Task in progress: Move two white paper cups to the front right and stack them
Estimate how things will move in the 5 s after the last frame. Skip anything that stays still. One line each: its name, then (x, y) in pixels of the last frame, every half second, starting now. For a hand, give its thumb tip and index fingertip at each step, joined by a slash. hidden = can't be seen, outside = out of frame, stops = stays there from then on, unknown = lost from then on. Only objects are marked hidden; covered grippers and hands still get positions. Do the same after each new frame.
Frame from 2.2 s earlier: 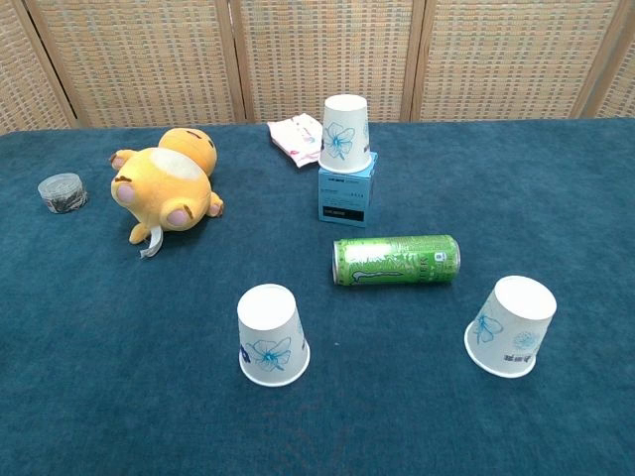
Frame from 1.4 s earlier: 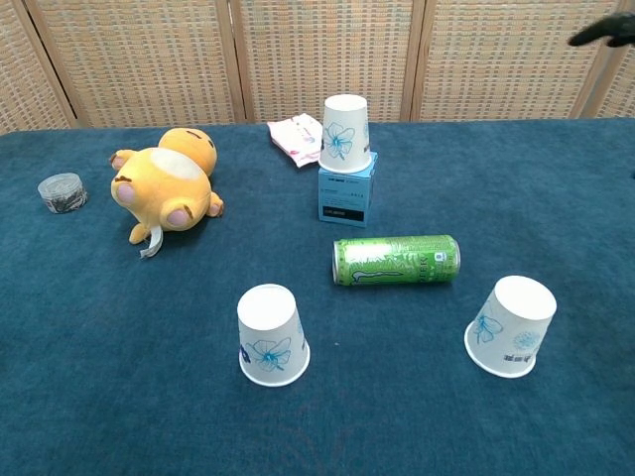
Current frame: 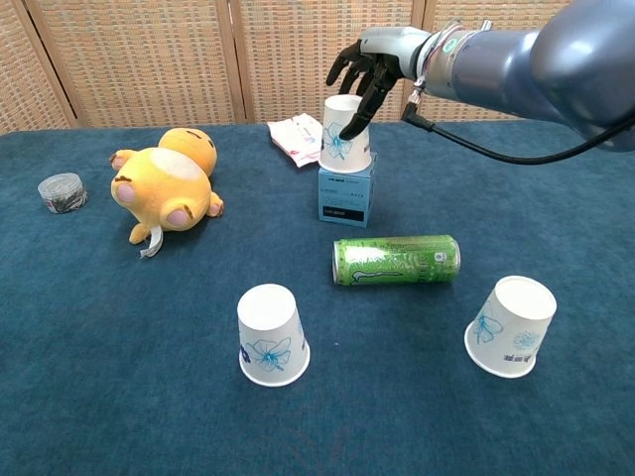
white floral paper cup: (345, 135) (343, 128) (358, 88) (515, 154) (591, 252) (598, 295) (595, 308) stops
five-fingered robot hand: (341, 137)/(328, 84) (334, 125)/(331, 91) (352, 85)/(344, 43) (521, 157)/(497, 109) (608, 262)/(575, 210) (615, 309)/(579, 256) (611, 325)/(571, 270) (624, 330)/(548, 231) (564, 290)/(464, 169) (413, 326)/(311, 215) (323, 359)/(235, 259)

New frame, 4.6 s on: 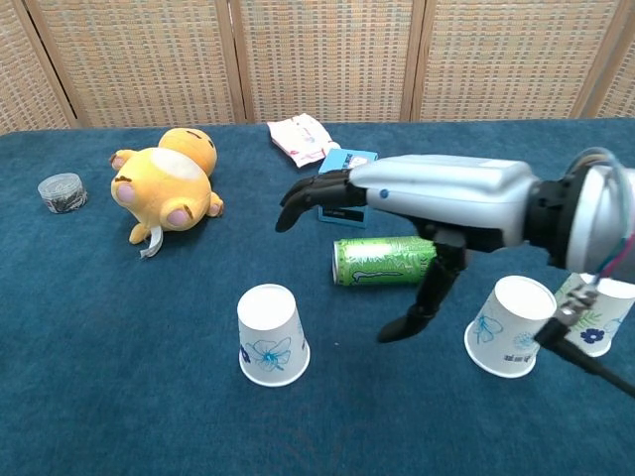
white floral paper cup: (272, 335) (272, 335) (272, 335) (273, 326) (394, 246) (527, 180) (575, 229) (585, 256) stops
five-fingered robot hand: (379, 338)/(278, 230) (310, 364)/(225, 266) (288, 366)/(223, 296) (277, 344)/(241, 299) (399, 260)/(369, 220) (537, 193)/(505, 152) (590, 246)/(555, 203) (601, 272)/(565, 230) (614, 275)/(571, 231) (627, 279)/(561, 220) (633, 272)/(566, 201)

